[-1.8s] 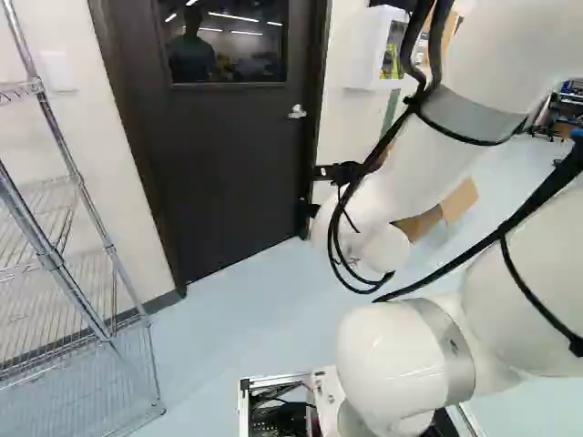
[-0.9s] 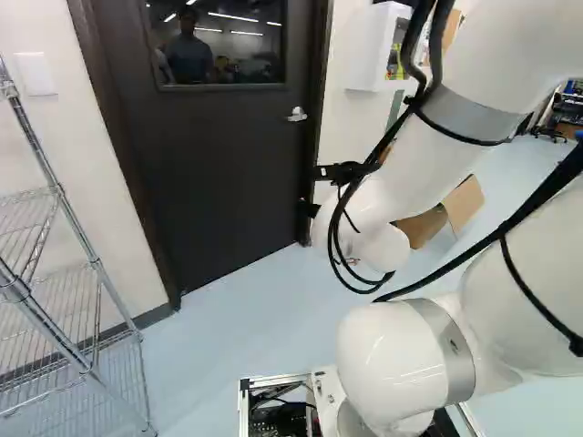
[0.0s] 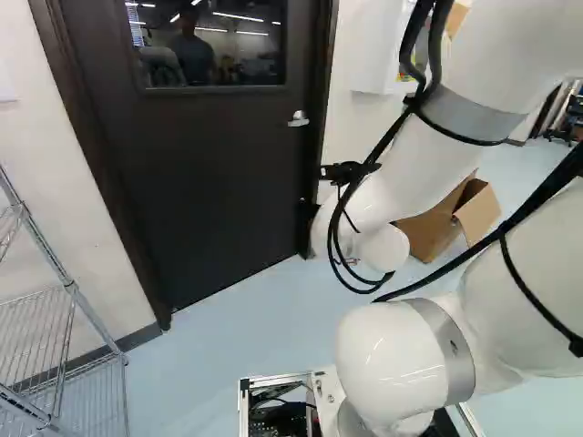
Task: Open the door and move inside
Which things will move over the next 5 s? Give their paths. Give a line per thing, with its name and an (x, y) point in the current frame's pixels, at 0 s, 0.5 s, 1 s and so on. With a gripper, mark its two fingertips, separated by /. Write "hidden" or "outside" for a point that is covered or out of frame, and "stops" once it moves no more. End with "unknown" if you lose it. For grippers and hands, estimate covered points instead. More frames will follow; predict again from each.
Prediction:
dark door with window: (218, 130) (231, 133) (244, 136) (244, 140) stops
robot's right gripper: (302, 198)/(341, 196) (302, 198)/(341, 196) (302, 198)/(341, 196) (302, 198)/(341, 196) (302, 198)/(341, 196) (301, 195)/(340, 194) (304, 184)/(342, 183) (307, 169)/(345, 169) (306, 156)/(343, 155) (302, 145)/(339, 141) (300, 135)/(336, 128)

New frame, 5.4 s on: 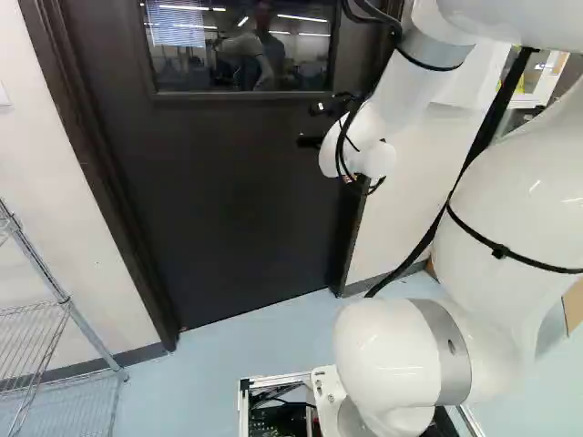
robot's right gripper: (300, 133)/(335, 125) (301, 132)/(334, 124) (300, 135)/(334, 128) (299, 145)/(332, 138) (297, 156)/(329, 148) (297, 164)/(328, 158) (296, 173)/(328, 166) (299, 175)/(332, 168) (300, 167)/(333, 159) (300, 157)/(334, 150) (301, 148)/(336, 140)

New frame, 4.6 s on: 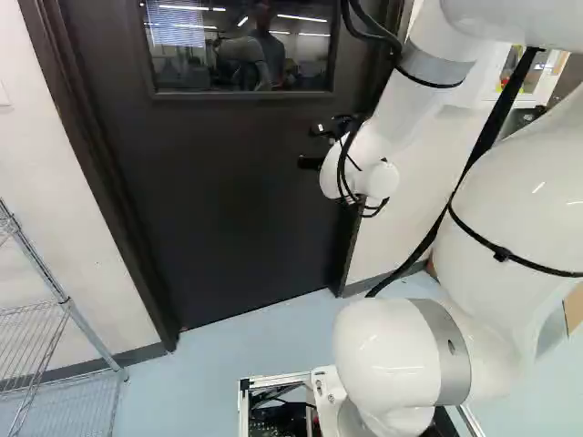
robot's right gripper: (300, 155)/(335, 148) (301, 146)/(336, 138) (301, 141)/(336, 133) (302, 139)/(336, 131) (303, 137)/(337, 129) (303, 138)/(336, 131) (303, 147)/(335, 140) (302, 156)/(333, 150) (300, 164)/(331, 158) stops

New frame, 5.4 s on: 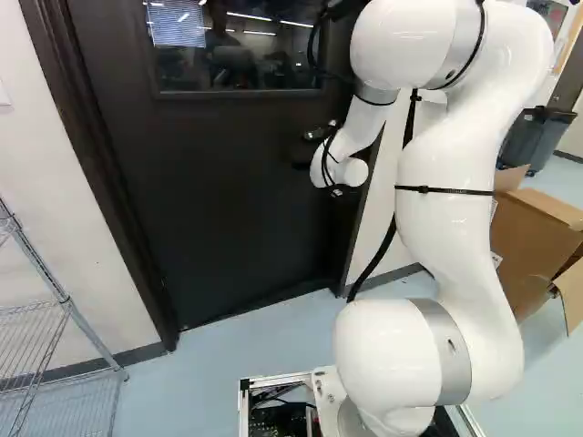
dark door with window: (233, 138) (229, 137) (223, 135) (218, 134) (213, 133) stops
robot's right gripper: (296, 159)/(324, 153) (288, 158)/(315, 150) (280, 156)/(305, 146) (272, 154)/(295, 143) (266, 153)/(288, 141) (264, 151)/(285, 139) (266, 154)/(289, 143) (272, 157)/(296, 148) (279, 163)/(306, 156) (289, 169)/(318, 166) (298, 177)/(328, 178)

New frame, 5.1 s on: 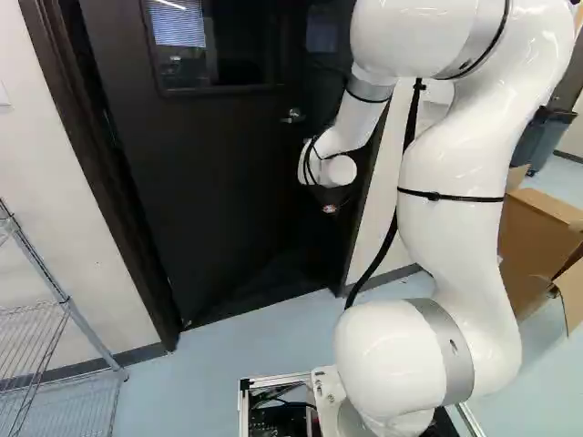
dark door with window: (210, 132) (210, 132) (210, 132) (210, 132) (209, 133) (211, 135) (216, 139) (219, 144) (222, 150) (227, 153) (232, 155)
robot's right gripper: (300, 179)/(330, 180) (309, 187)/(341, 192) (314, 192)/(347, 198) stops

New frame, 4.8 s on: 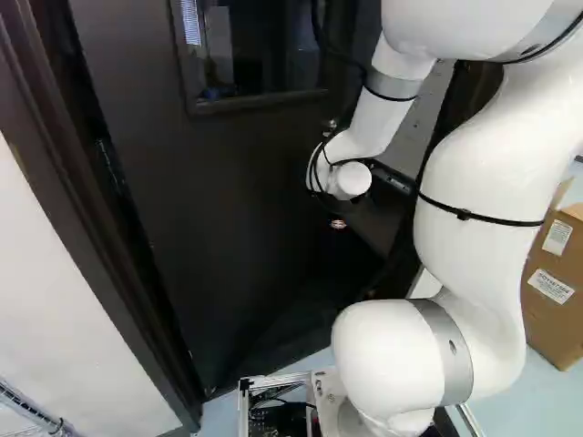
dark door with window: (230, 155) (233, 156) (233, 156) (233, 156) (231, 155) (227, 154) (223, 152) (219, 151) (214, 150) (210, 150) (204, 148)
robot's right gripper: (314, 192)/(347, 198) (314, 192)/(347, 198) (310, 191)/(343, 197) (303, 190)/(335, 195) (294, 190)/(326, 192) (285, 190)/(317, 191) (275, 190)/(307, 189) (266, 190)/(298, 188) (257, 188)/(289, 185) (247, 187)/(279, 183) (236, 188)/(268, 183)

